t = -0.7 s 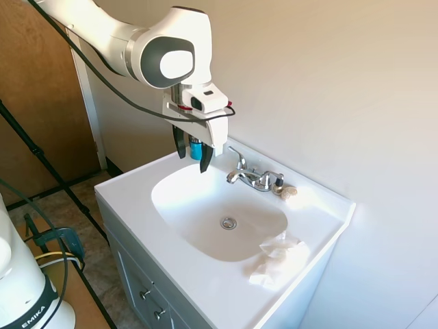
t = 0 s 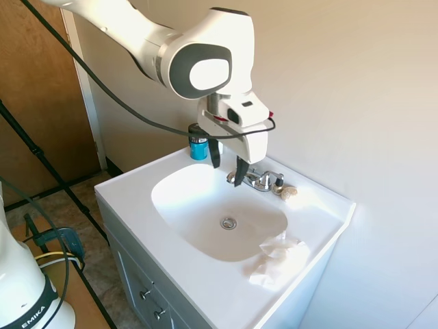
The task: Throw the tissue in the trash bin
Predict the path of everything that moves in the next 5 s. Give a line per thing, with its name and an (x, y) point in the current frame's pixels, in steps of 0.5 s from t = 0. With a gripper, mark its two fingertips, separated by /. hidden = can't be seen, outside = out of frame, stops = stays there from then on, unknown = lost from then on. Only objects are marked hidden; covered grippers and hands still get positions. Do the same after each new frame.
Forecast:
crumpled white tissue: (278, 261) (278, 261) (278, 261) (277, 262) (276, 258) (276, 241) (276, 223) (248, 193) (200, 154) (162, 122) hidden
gripper: (235, 183)/(215, 166) (286, 220)/(267, 197) (301, 246)/(283, 221) (298, 268)/(282, 242) (295, 267)/(281, 244) (290, 257)/(282, 245) (287, 233)/(286, 231) (244, 135)/(244, 135) (183, 102)/(183, 102) (161, 122)/(161, 122) (156, 133)/(156, 133)

